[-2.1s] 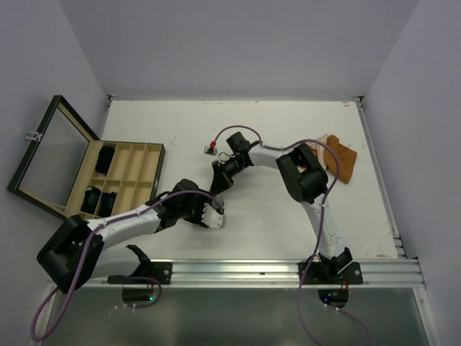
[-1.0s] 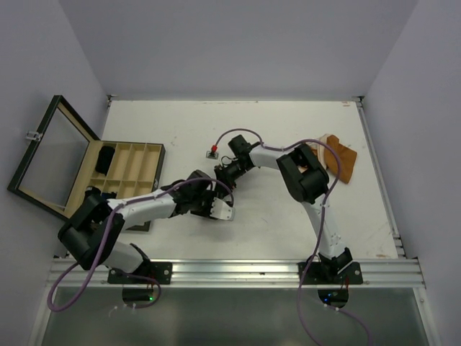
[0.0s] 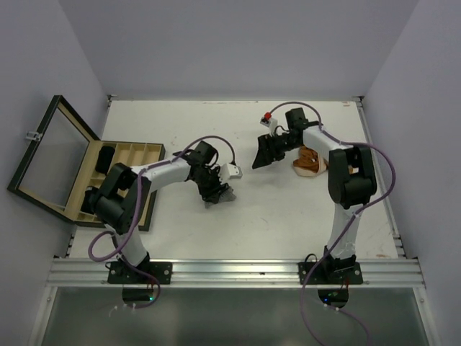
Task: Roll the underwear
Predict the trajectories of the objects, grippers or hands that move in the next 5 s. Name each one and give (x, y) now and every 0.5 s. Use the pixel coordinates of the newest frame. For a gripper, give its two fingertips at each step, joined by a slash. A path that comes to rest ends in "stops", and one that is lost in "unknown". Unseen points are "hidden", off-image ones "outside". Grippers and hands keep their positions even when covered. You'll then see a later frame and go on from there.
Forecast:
rolled grey underwear: (220, 196) (209, 181) (162, 138) hidden hidden hidden hidden hidden (125, 164) stops
robot's left gripper: (214, 194)/(217, 201) (201, 179)/(206, 185) (151, 140)/(160, 143) (106, 137)/(115, 140) (106, 157)/(115, 162) (112, 160)/(120, 164) (114, 161)/(123, 164) (119, 164)/(128, 167) stops
robot's right gripper: (253, 167)/(261, 163) (261, 166)/(271, 163) (262, 166)/(274, 162) (269, 166)/(284, 158) (271, 166)/(287, 157) (271, 166)/(287, 157) (271, 169)/(286, 160) (271, 171)/(286, 162) stops

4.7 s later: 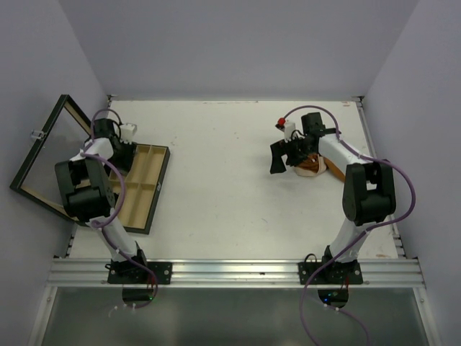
brown underwear with beige waistband: (326, 159) (326, 159) (326, 159) (326, 159) (326, 159) (314, 165) (284, 184) (268, 200) (272, 203) stops
robot's left gripper: (120, 165)/(131, 168) (118, 164)/(130, 166) (116, 153)/(129, 155) (149, 127)/(160, 133) (197, 161)/(203, 168) (201, 174)/(207, 181) (197, 171)/(204, 178) (201, 169)/(206, 176) (225, 184)/(228, 192) (226, 188)/(228, 196) (225, 187)/(227, 196)
robot's right gripper: (271, 172)/(286, 164) (271, 172)/(285, 164) (270, 172)/(285, 164) (274, 165)/(290, 157) (310, 152)/(328, 145) (317, 155)/(322, 153) (275, 167)/(275, 167) (301, 199)/(303, 193) (296, 209)/(299, 200) (291, 196)/(298, 185) (300, 197)/(296, 179)

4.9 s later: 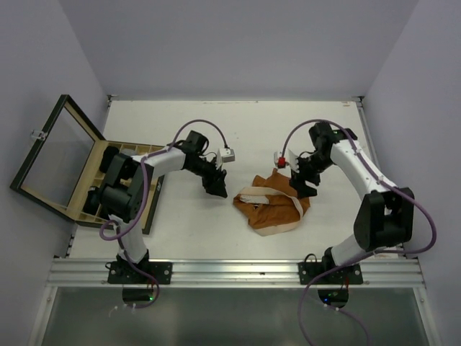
brown underwear with beige waistband: (272, 203) (272, 203) (272, 203) (272, 203) (272, 203) (272, 200) (273, 187) (275, 163) (275, 152) (271, 145) (267, 138)
robot's left gripper: (226, 186)/(227, 195) (225, 187)/(227, 197) (225, 187)/(227, 197) (225, 187)/(226, 197) (225, 187)/(226, 197) (224, 187)/(226, 197) (213, 168)/(216, 183) (245, 167)/(246, 178) (250, 154)/(251, 171) (261, 157)/(258, 175) (262, 154)/(261, 171)
robot's right gripper: (298, 197)/(297, 180) (294, 208)/(282, 191) (296, 210)/(283, 194) (303, 206)/(290, 189) (295, 208)/(284, 192) (288, 199)/(288, 199) (290, 154)/(290, 154) (291, 128)/(291, 128) (282, 113)/(282, 113) (281, 98)/(281, 98) (273, 96)/(273, 96)

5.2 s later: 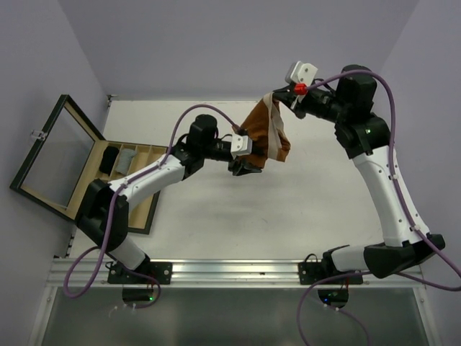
brown underwear with beige waistband: (265, 134) (265, 135) (260, 132) (256, 130) (252, 131) (251, 129) (248, 125) (245, 135) (240, 160) (248, 156) (258, 184)
robot's left gripper: (263, 154)/(262, 170) (271, 159)/(269, 173) (275, 154)/(275, 170) (269, 146)/(270, 161) (258, 145)/(259, 161) (271, 157)/(272, 169) (244, 130)/(244, 130) (210, 101)/(210, 101) (213, 133)/(213, 133) (221, 132)/(221, 132) (219, 177)/(219, 197)
robot's right gripper: (273, 92)/(273, 92) (266, 93)/(266, 92) (265, 92)/(265, 92) (265, 91)/(265, 91) (260, 93)/(260, 93) (260, 89)/(260, 89) (286, 90)/(286, 89) (268, 146)/(268, 145) (285, 154)/(285, 153) (280, 141)/(280, 141) (293, 207)/(294, 194)

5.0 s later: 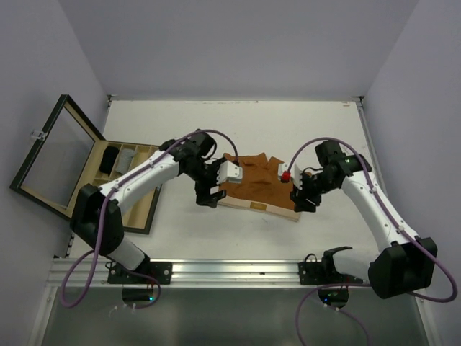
brown underwear with beige waistband: (259, 186) (260, 182) (261, 177) (250, 180) stops
robot's left gripper: (218, 184)/(216, 205) (211, 142)/(221, 151) (221, 158)/(221, 159) (219, 200)/(221, 204) (223, 179)/(226, 184) (225, 125)/(233, 135) (228, 137)/(235, 146) (230, 136)/(235, 144) (231, 138)/(235, 145) (235, 134)/(238, 143) (240, 136)/(241, 143)
robot's right gripper: (294, 210)/(295, 198) (292, 190)/(294, 187) (292, 169)/(293, 168) (265, 143)/(270, 139) (267, 189)/(268, 188) (264, 161)/(269, 158) (265, 152)/(273, 146) (268, 151)/(273, 146) (272, 155)/(277, 149) (274, 156)/(280, 150) (277, 155)/(280, 151)

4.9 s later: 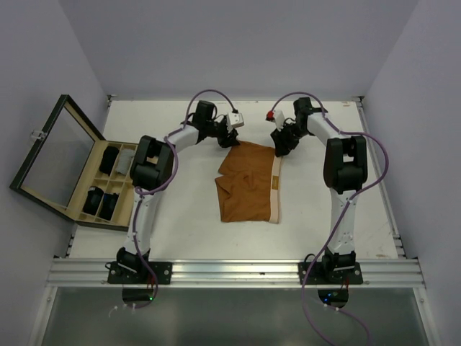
brown underwear with beige waistband: (249, 182) (249, 184) (249, 184) (256, 143) (256, 148) (251, 174) (247, 185) (248, 186) (248, 194) (248, 203) (248, 203)
robot's left gripper: (239, 135)/(241, 143) (241, 138)/(242, 145) (239, 144)/(239, 144) (240, 111)/(240, 111) (224, 103)/(224, 103) (224, 134)/(224, 134) (229, 141)/(229, 141) (224, 157)/(224, 157) (227, 204)/(227, 204) (228, 211)/(228, 211) (229, 219)/(229, 223)
robot's right gripper: (276, 156)/(281, 150) (277, 156)/(281, 151) (279, 155)/(279, 154) (284, 121)/(284, 120) (293, 125)/(293, 125) (284, 142)/(284, 142) (272, 150)/(272, 150) (277, 169)/(277, 168) (276, 201)/(276, 201) (276, 210)/(276, 210) (277, 215)/(275, 208)

